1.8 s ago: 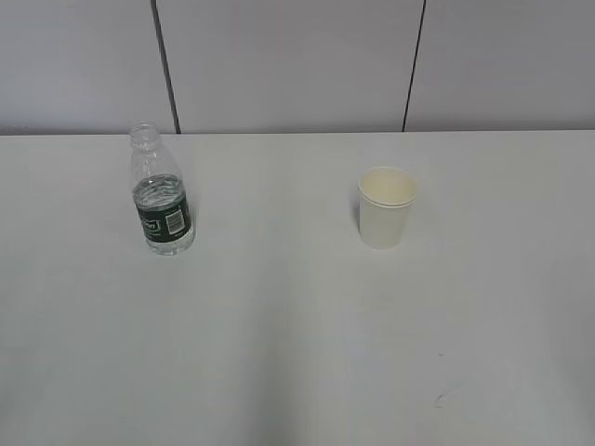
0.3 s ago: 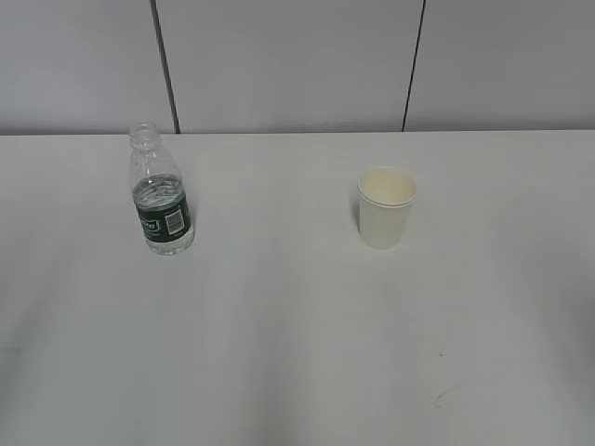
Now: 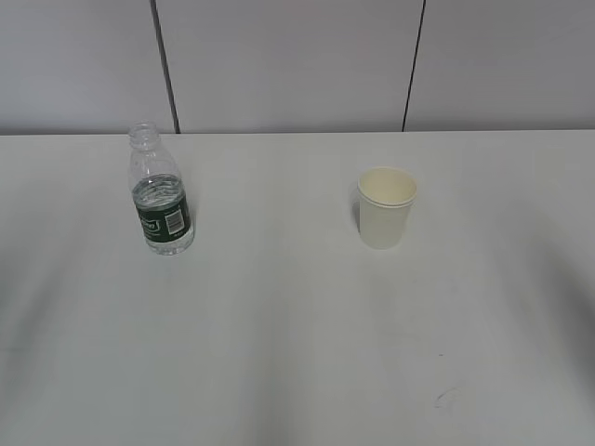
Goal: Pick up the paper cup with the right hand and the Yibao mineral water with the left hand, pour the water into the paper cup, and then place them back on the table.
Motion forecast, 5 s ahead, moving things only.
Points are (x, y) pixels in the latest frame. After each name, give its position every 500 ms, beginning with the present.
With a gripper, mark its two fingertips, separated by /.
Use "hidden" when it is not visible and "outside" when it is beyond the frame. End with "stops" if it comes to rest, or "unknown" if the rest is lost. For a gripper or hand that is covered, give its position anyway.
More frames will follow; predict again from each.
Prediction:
robot's left gripper: outside outside outside outside outside outside/(7, 167) outside/(5, 160) outside/(5, 159) outside/(4, 154) outside/(4, 153) outside/(10, 154)
robot's right gripper: outside (565, 108)/outside (465, 165)/(507, 156) (440, 208)/(477, 198) (423, 216)/(465, 200) (406, 224)/(450, 208) (384, 229)/(423, 216) (368, 216)/(404, 204) (362, 207)/(397, 193) stops

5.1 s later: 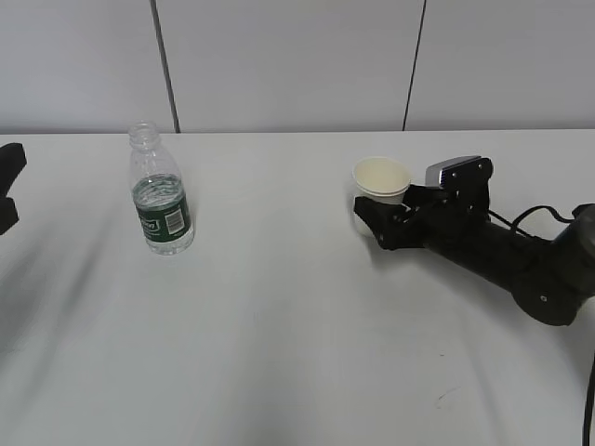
clear water bottle with green label: (160, 193) (160, 193) (160, 193) (160, 193) (160, 193) (160, 193) (158, 191) (157, 188) (160, 186) (166, 175) (168, 158)
white paper cup: (380, 197) (377, 197) (377, 198) (372, 201) (364, 207) (357, 212) (357, 212) (356, 213) (350, 213) (331, 226) (305, 239)
robot's left gripper: outside/(10, 154) outside/(11, 154) outside/(44, 180) (37, 172)/(78, 184) (87, 196)/(128, 211) (130, 198)/(168, 213) (139, 196)/(175, 209) (155, 193)/(190, 205) (164, 196)/(186, 203) (171, 198)/(192, 206) (173, 163)/(194, 176)
robot's right gripper: (361, 206)/(395, 193) (357, 214)/(390, 202) (360, 212)/(387, 202) (354, 218)/(380, 206) (346, 227)/(370, 212) (342, 231)/(366, 215) (342, 231)/(365, 215) (342, 232)/(365, 216) (338, 235)/(360, 218) (328, 247)/(346, 228) (290, 265)/(306, 241)

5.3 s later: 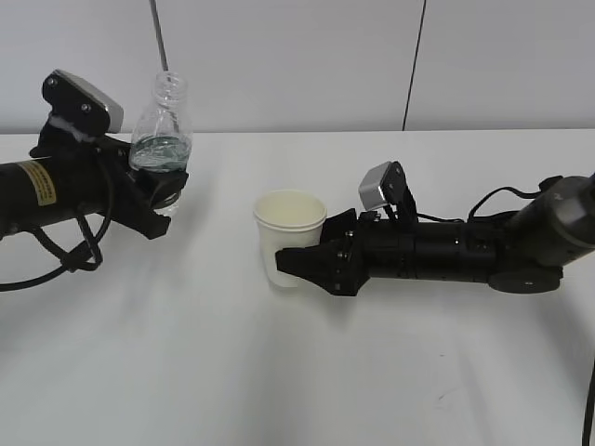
clear water bottle with green label: (163, 150) (161, 156) (164, 163) (162, 165) (160, 167) (158, 167) (157, 168) (155, 167) (154, 166) stops
white paper cup: (290, 237) (269, 240) (261, 238) (262, 240) (262, 241) stops
robot's left gripper: (162, 159)/(182, 176) (146, 160)/(165, 182) (153, 167)/(168, 193) (154, 157)/(165, 186) (142, 156)/(150, 186) (145, 157)/(150, 187) (145, 155)/(147, 186) (141, 155)/(143, 185) (142, 151)/(142, 181) (140, 150)/(139, 180) (138, 146)/(136, 177)
robot's right gripper: (283, 259)/(299, 237) (261, 262)/(275, 239) (259, 260)/(272, 237) (260, 263)/(273, 239) (261, 263)/(275, 240) (261, 263)/(275, 240) (262, 263)/(275, 240) (260, 265)/(272, 241) stops

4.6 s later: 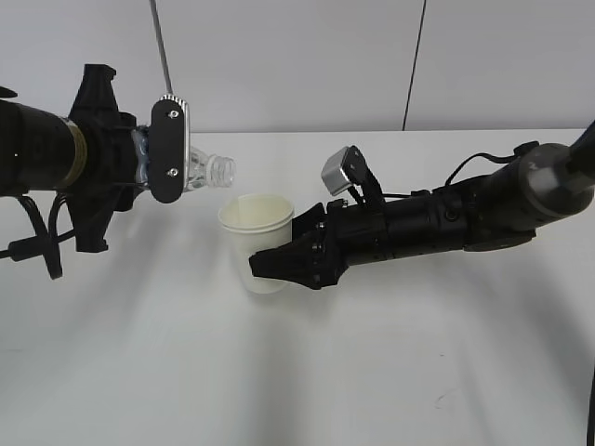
clear water bottle with green label: (153, 164) (152, 162) (151, 161) (151, 159) (150, 159) (149, 156) (149, 155) (158, 157) (158, 160) (158, 164) (173, 171)
robot's left gripper: (140, 148)/(139, 179) (136, 145)/(135, 175) (134, 142)/(132, 172) (135, 140)/(132, 170) (135, 139)/(132, 169) (132, 135)/(128, 165) (132, 134)/(128, 164) (142, 136)/(138, 166) (140, 136)/(138, 166) (134, 148)/(140, 178) (152, 177)/(167, 202)

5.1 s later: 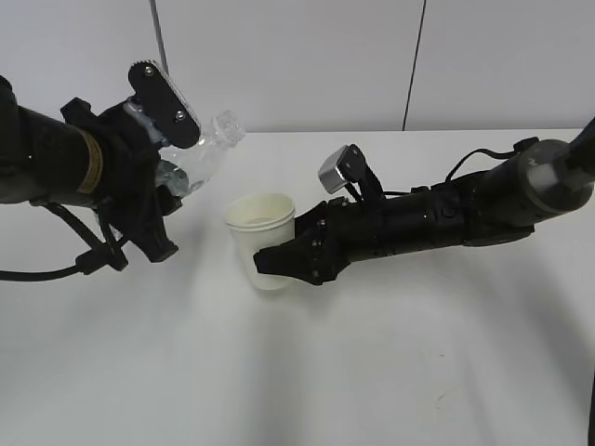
clear water bottle with green label: (176, 172) (183, 176) (169, 160) (159, 150) (153, 143) (149, 136) (147, 135) (145, 141) (149, 155) (151, 166) (151, 167)
white paper cup: (263, 240) (265, 238) (278, 221) (300, 198) (328, 173) (354, 155) (372, 157) (380, 163) (380, 168) (378, 171) (381, 173)
robot's left gripper: (158, 176)/(173, 201) (168, 182)/(185, 204) (152, 173)/(173, 191) (153, 143)/(176, 154) (164, 155)/(185, 163) (153, 143)/(173, 148) (153, 144)/(172, 149) (152, 149)/(171, 153) (157, 167)/(176, 171) (159, 176)/(177, 180) (159, 176)/(178, 180)
robot's right gripper: (262, 262)/(275, 239) (263, 260)/(277, 239) (269, 239)/(287, 222) (294, 217)/(313, 202) (319, 190)/(341, 178) (339, 166)/(365, 156) (357, 163)/(386, 156) (364, 170)/(394, 163) (361, 182)/(389, 176) (360, 182)/(389, 176) (364, 181)/(393, 174)

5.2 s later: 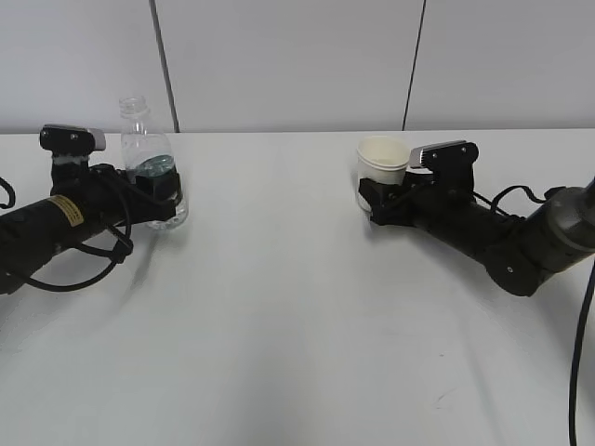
robot's left gripper: (159, 177)/(178, 180) (159, 177)/(178, 180) (159, 177)/(178, 180) (159, 177)/(178, 180) (159, 177)/(177, 180) (159, 177)/(177, 180) (159, 177)/(177, 180) (158, 178)/(185, 184) (154, 169)/(189, 178) (144, 126)/(181, 137) (121, 84)/(161, 97)
robot's right gripper: (365, 186)/(394, 179) (365, 188)/(394, 181) (364, 188)/(393, 180) (361, 190)/(395, 181) (363, 202)/(397, 194) (379, 201)/(415, 194) (394, 199)/(432, 192) (412, 174)/(453, 166) (420, 161)/(463, 153) (423, 141)/(467, 130) (436, 110)/(482, 101)

